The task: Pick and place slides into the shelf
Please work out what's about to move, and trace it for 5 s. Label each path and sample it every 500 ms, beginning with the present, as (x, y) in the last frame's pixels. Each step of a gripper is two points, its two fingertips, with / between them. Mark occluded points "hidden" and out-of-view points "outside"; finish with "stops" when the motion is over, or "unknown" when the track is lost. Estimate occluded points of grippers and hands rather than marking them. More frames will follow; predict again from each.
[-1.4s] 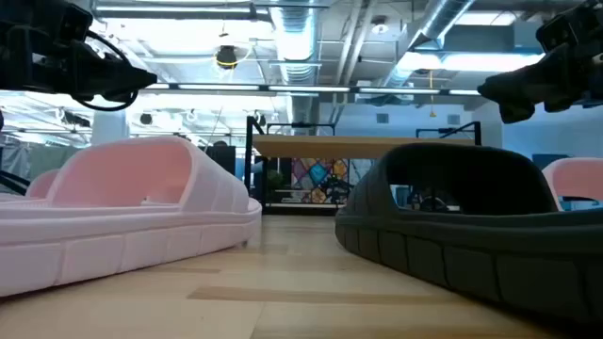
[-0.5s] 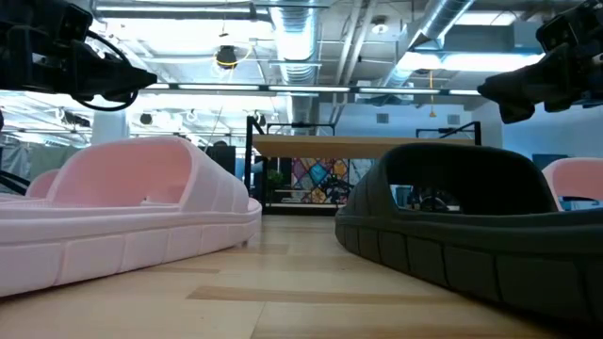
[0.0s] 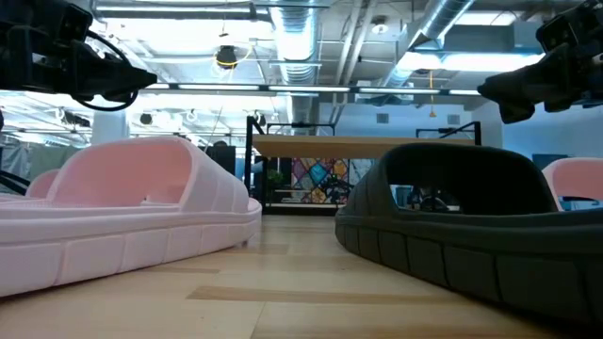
robot's left gripper: (157, 81)/(151, 80) (157, 82)/(151, 80) (157, 82)/(151, 80) (157, 81)/(151, 81) (161, 81)/(158, 70) (165, 65)/(164, 53) (165, 58)/(163, 46) outside (121, 58)/(115, 52) (67, 101)/(56, 101) (80, 130)/(69, 135)
robot's right gripper: (485, 86)/(477, 91) (485, 86)/(477, 92) (485, 86)/(477, 91) (485, 86)/(477, 91) (476, 86)/(470, 92) (473, 47)/(469, 63) outside/(479, 9) outside outside outside outside

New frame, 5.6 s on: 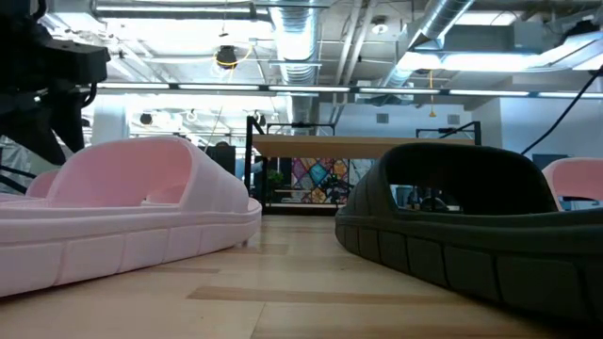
pink slide sandal: (42, 203) (42, 203) (42, 203) (42, 203) (42, 201) (61, 156) (115, 79) (182, 26) (250, 32) (313, 50) (337, 91)
robot's left gripper: (80, 154)/(63, 165) (79, 162)/(70, 174) (95, 165)/(88, 176) (89, 183)/(84, 194) (86, 184)/(85, 186) (107, 157)/(107, 158) (153, 90)/(153, 90) (211, 30)/(211, 30) (269, 21)/(269, 21) (326, 49)/(326, 49) (335, 92)/(335, 92)

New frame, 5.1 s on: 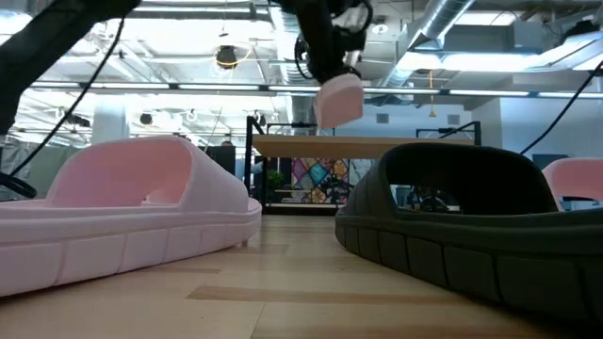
pink slide sandal: (337, 101) (326, 117) (327, 119) (326, 121) stops
robot's left gripper: (334, 99)/(334, 99) (322, 111)/(322, 111) (325, 115)/(325, 115) (327, 126)/(327, 126) (326, 126)/(326, 126) (327, 124)/(330, 128) stops

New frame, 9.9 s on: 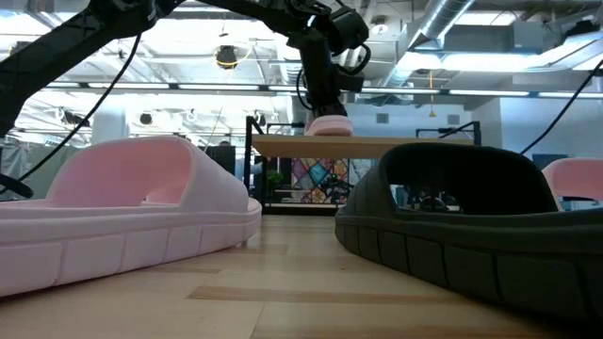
robot's left gripper: (329, 127)/(330, 131) (329, 127)/(330, 131) (327, 126)/(329, 134) (325, 125)/(327, 132) (324, 120)/(326, 127) (326, 120)/(327, 127) (327, 120)/(329, 126) (330, 112)/(332, 118) (330, 105)/(332, 111) (332, 95)/(334, 101) (330, 63)/(333, 69)

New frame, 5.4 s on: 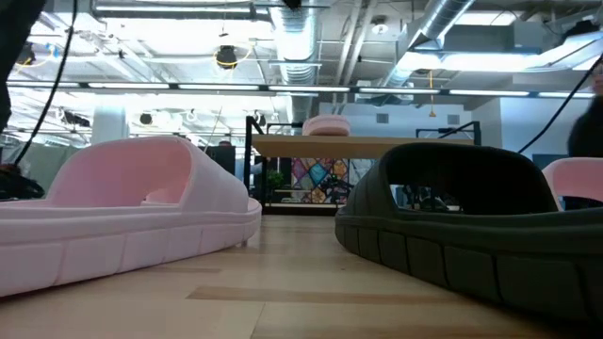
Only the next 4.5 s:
robot's left gripper: (295, 7)/(297, 7) outside outside outside outside stops
robot's right gripper: outside outside outside (224, 15)/(235, 25) (167, 110)/(183, 112) (179, 145)/(193, 142) (184, 170)/(197, 165) (190, 177)/(202, 171) (195, 184)/(207, 178) (206, 185)/(212, 181)

